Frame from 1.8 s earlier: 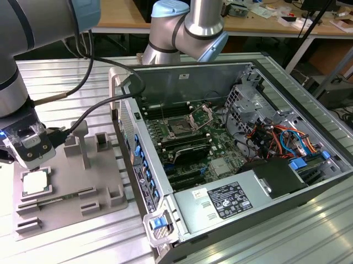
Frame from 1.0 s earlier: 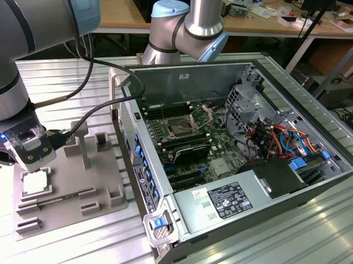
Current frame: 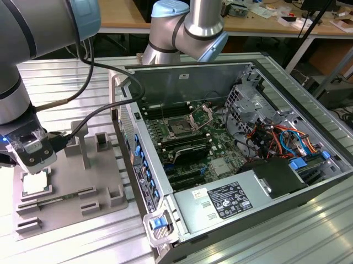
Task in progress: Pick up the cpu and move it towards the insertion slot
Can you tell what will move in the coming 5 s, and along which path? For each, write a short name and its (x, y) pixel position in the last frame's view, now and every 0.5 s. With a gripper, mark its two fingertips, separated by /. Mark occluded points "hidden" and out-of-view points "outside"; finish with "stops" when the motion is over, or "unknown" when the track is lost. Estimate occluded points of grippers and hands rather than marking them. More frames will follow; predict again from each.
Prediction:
gripper: (41, 173)/(40, 173) (41, 174)/(40, 174) (41, 176)/(40, 176) (41, 177)/(40, 177) (39, 177)/(38, 177) (39, 178)/(38, 178) (39, 179)/(39, 179) stops

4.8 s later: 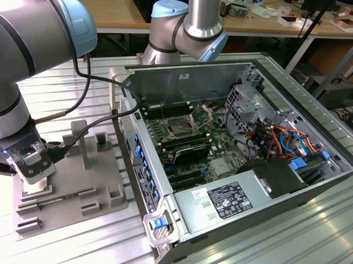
gripper: (40, 181)/(40, 181) (40, 181)/(40, 181) (42, 180)/(38, 181) (49, 179)/(31, 183) (53, 177)/(26, 184) stops

